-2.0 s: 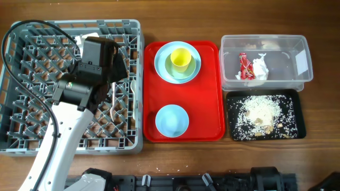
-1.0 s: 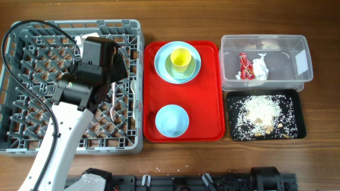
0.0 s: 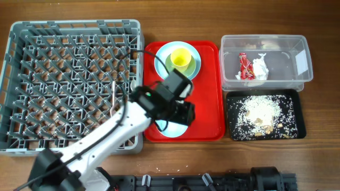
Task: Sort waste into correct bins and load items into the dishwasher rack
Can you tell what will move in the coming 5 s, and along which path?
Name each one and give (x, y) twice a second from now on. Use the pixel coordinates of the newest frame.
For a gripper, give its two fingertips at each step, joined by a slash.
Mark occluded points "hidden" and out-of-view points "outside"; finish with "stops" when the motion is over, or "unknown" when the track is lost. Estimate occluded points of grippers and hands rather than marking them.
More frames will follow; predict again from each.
light blue bowl: (172, 121) (171, 121) (168, 109) (169, 102) (176, 112) (176, 110) (167, 98) (132, 50) (119, 49) (118, 53) (118, 58)
robot's left gripper: (180, 113)/(194, 116) (185, 125)/(185, 125) (159, 69)/(159, 69) (180, 108)/(180, 108) (182, 110)/(187, 111) (188, 119)/(193, 122) (197, 100)/(197, 100) (126, 28)/(126, 28) (102, 44)/(99, 29) (116, 33)/(123, 30) (111, 45)/(111, 45)

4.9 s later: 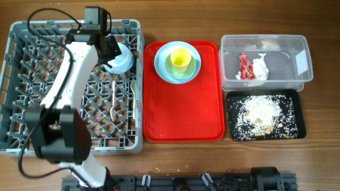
yellow cup: (181, 59) hidden hidden hidden (124, 68) (118, 84) (119, 77) (112, 84) (108, 87) stops
robot's left gripper: (109, 55)/(109, 55) (185, 52)/(195, 54) (191, 54)/(196, 56) (184, 63)/(184, 63) (126, 68)/(126, 68) (112, 80)/(112, 80) (111, 74)/(111, 74) (97, 94)/(101, 85) (69, 102)/(86, 82) (85, 97)/(110, 83) (110, 82)/(113, 81)

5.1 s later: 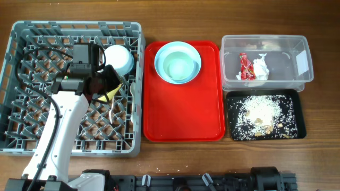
pale green bowl: (178, 65) (178, 65) (178, 65) (178, 65) (178, 65) (178, 65) (173, 68) (137, 93) (122, 113) (118, 123) (116, 125)
robot's left gripper: (111, 82)/(114, 80) (111, 78)/(111, 78) (98, 78)/(98, 78) (133, 72)/(134, 71) (169, 50)/(174, 49) (192, 63)/(199, 64) (190, 70)/(193, 70) (148, 73)/(149, 73) (126, 108)/(126, 108) (108, 114)/(112, 108) (114, 105)/(119, 102)

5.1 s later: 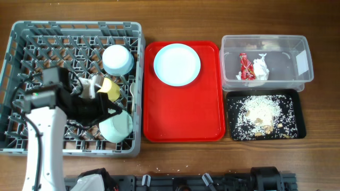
light blue plate: (177, 65) (177, 65) (178, 68) (180, 79) (177, 77) (174, 76) (156, 58) (136, 40) (128, 40) (126, 44) (123, 45)
robot's left gripper: (120, 110)/(120, 110) (97, 97)/(97, 97) (187, 70)/(187, 70) (198, 86)/(204, 87) (201, 85)/(205, 86) (195, 76)/(200, 77) (197, 70)/(197, 70) (124, 15)/(124, 15) (125, 26)/(125, 26) (121, 30)/(121, 30) (117, 33)/(122, 22)

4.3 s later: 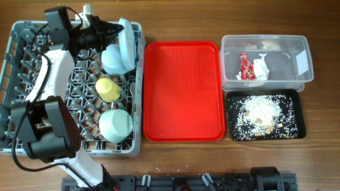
light blue plate: (127, 44) (124, 45) (122, 46) stops
robot's left gripper: (123, 28)/(123, 28) (118, 33)/(120, 29) (107, 26)/(118, 11) (94, 43)/(110, 25) (92, 43)/(108, 25) (92, 43)/(108, 26) (92, 43)/(108, 26) (92, 43)/(108, 26) (92, 43)/(108, 26) (77, 39)/(98, 24) (83, 93)/(109, 98)
robot's right gripper: outside/(324, 190) outside/(324, 190) outside/(324, 190) outside/(324, 190) outside/(324, 190) (315, 140)/(285, 153) (280, 92)/(291, 90) (235, 101)/(266, 93) (238, 100)/(269, 93) stops

